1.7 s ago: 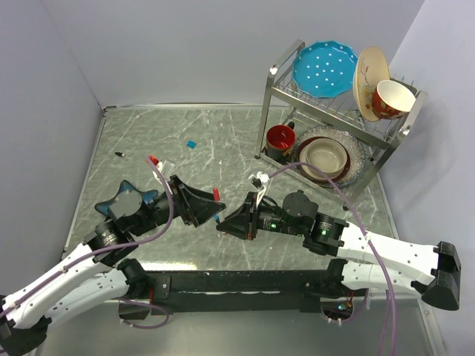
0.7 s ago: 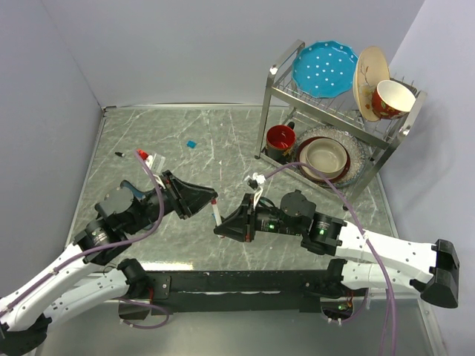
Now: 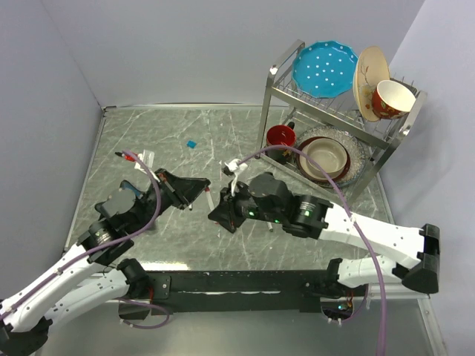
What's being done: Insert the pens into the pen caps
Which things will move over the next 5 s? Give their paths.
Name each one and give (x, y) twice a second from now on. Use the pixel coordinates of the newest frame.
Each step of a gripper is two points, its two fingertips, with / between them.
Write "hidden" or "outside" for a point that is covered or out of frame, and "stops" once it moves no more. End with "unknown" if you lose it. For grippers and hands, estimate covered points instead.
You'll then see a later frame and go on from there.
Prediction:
white pen with red cap: (212, 207) (217, 204) (221, 203) (223, 200) (223, 200) (229, 217) (244, 219) (250, 220) stops
robot's left gripper: (210, 181)/(210, 181) (215, 183)/(216, 183) (217, 182)/(217, 182) (218, 180)/(219, 180) (219, 181)/(220, 181) (228, 196)/(228, 195) (246, 198)/(246, 198) (243, 204)/(249, 202) (216, 183)/(228, 179) (180, 175)/(201, 167) (176, 190)/(198, 185)
robot's right gripper: (210, 213)/(211, 212) (220, 211)/(221, 209) (222, 209)/(224, 207) (221, 207)/(223, 206) (222, 207)/(223, 206) (241, 196)/(251, 190) (264, 195)/(280, 190) (266, 193)/(283, 188) (267, 194)/(283, 190) (239, 209)/(256, 204) (222, 219)/(234, 213)

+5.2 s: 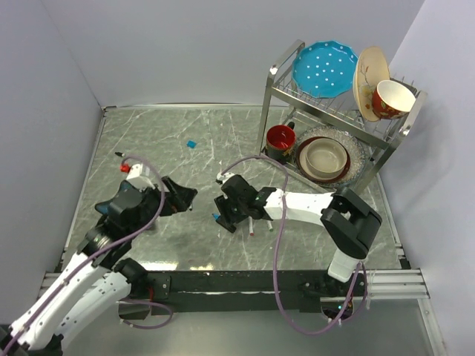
black highlighter with blue tip: (224, 222) (224, 222) hidden (223, 221) (219, 221) (220, 222) (220, 221) (222, 217) (243, 201) (251, 201) (258, 200)
robot's left gripper: (175, 193)/(195, 189) (180, 200)/(199, 197) (191, 214)/(205, 207) (204, 215)/(214, 208) (217, 211)/(217, 210) (222, 212)/(223, 212) (223, 212)/(223, 213) (224, 208)/(225, 217) (204, 163)/(220, 153) (191, 127)/(204, 113) (183, 139)/(194, 128)
robot's right gripper: (223, 222)/(234, 216) (222, 228)/(230, 223) (230, 232)/(236, 229) (221, 226)/(227, 224) (215, 223)/(221, 221) (222, 231)/(230, 223) (219, 236)/(220, 231) (217, 231)/(218, 231) (239, 212)/(240, 211) (251, 212)/(252, 211) (253, 212)/(254, 211)

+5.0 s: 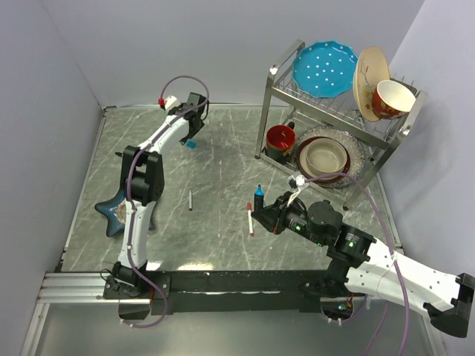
black highlighter with blue tip: (258, 200) (260, 198) (261, 197) (262, 197) (261, 199) (261, 200) (262, 199) (262, 199) (262, 199) (258, 202) (243, 206)
blue highlighter cap: (191, 144) (191, 146) hidden hidden (181, 154) (181, 153) (182, 152) (182, 152) (180, 152) hidden hidden
robot's left gripper: (183, 139)/(194, 129) (185, 147)/(195, 138) (185, 148)/(193, 141) (183, 155)/(189, 150) (176, 157)/(185, 152) (176, 153)/(187, 149) (178, 152)/(187, 149) (177, 153)/(185, 150) (177, 152)/(183, 150) (178, 166)/(183, 164) (205, 174)/(211, 172)
robot's right gripper: (253, 212)/(254, 211) (254, 209)/(256, 208) (255, 208)/(257, 206) (255, 210)/(256, 208) (254, 212)/(256, 210) (254, 211)/(256, 210) (255, 211)/(256, 210) (255, 211)/(256, 210) (254, 211)/(256, 210) (252, 214)/(254, 213) (237, 221)/(239, 220)

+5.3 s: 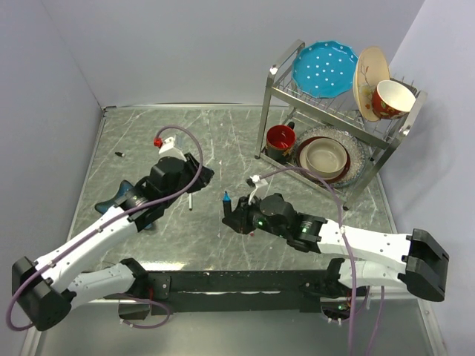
black highlighter with blue tip: (227, 207) (218, 202) (213, 201) (212, 199) (214, 197) (224, 200) (226, 210) (226, 216) (225, 212) (221, 207) (222, 202)
blue highlighter cap: hidden (212, 174) (214, 176) (211, 181) (211, 179) (222, 184) (224, 196) (224, 202) (219, 201) (212, 198) (215, 192)
robot's left gripper: (206, 173)/(212, 171) (208, 175)/(214, 173) (210, 178)/(216, 176) (208, 182)/(214, 181) (205, 185)/(215, 184) (208, 191)/(221, 199) (219, 186)/(227, 199) (229, 194)/(229, 195) (225, 198)/(226, 199) (216, 192)/(216, 193) (221, 186)/(221, 187)
robot's right gripper: (223, 219)/(225, 219) (214, 215)/(215, 215) (210, 215)/(212, 214) (209, 211)/(211, 210) (210, 205)/(212, 204) (219, 209)/(221, 208) (222, 225)/(223, 223) (221, 229)/(222, 227) (226, 224)/(227, 222) (223, 217)/(224, 215) (222, 214)/(223, 212)

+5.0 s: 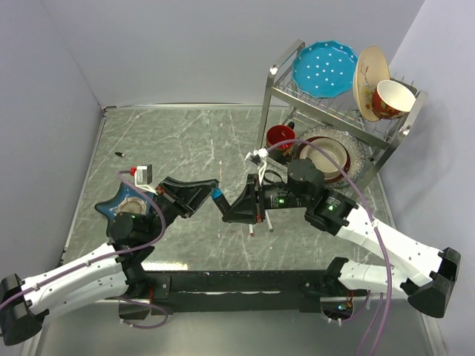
black highlighter with blue tip: (222, 202) (217, 196) (219, 188) (225, 184) (230, 201) (233, 215) (235, 220) stops
blue highlighter cap: (215, 192) (209, 186) (211, 179) (219, 174) (229, 188) (233, 203) (234, 208) stops
white pen with black tip: hidden (190, 200) (190, 200) (190, 200) (190, 200) (190, 200) (190, 200) (190, 200) (190, 200) (189, 200) (204, 198)
robot's left gripper: (221, 186)/(221, 187) (215, 182)/(215, 182) (216, 173)/(217, 173) (224, 167)/(225, 167) (233, 185)/(234, 185) (237, 204)/(238, 204) (228, 203)/(239, 202) (189, 183)/(201, 181) (185, 191)/(194, 190) (189, 192)/(190, 192) (203, 193)/(203, 193)
robot's right gripper: (222, 214)/(223, 212) (220, 207)/(220, 205) (221, 196)/(221, 194) (225, 195)/(225, 193) (260, 214)/(267, 202) (264, 213)/(274, 204) (264, 213)/(273, 203) (267, 212)/(276, 203) (267, 212)/(276, 203) (268, 211)/(277, 202) (252, 210)/(261, 204)

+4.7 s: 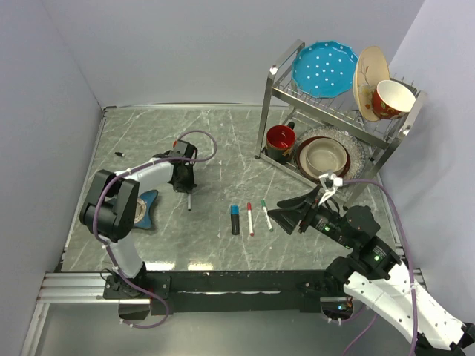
white pen with black tip: (189, 200) (212, 197) (224, 197) (227, 197) (234, 196) (249, 193) (256, 192) (255, 193) (257, 192) (259, 192) (262, 193)
robot's left gripper: (190, 192)/(190, 192) (211, 186)/(211, 186) (225, 184)/(225, 184) (227, 185)/(227, 185) (217, 178)/(229, 177) (158, 143)/(170, 128) (117, 146)/(125, 134) (114, 143)/(123, 137) (121, 150)/(128, 147) (116, 152)/(122, 149) (115, 160)/(123, 156)
robot's right gripper: (268, 210)/(277, 202) (244, 211)/(254, 206) (230, 209)/(237, 206) (224, 206)/(227, 204) (227, 202)/(227, 202) (247, 200)/(247, 200) (249, 203)/(249, 203) (250, 203)/(250, 203) (252, 202)/(252, 202) (253, 202)/(253, 202) (256, 202)/(256, 202)

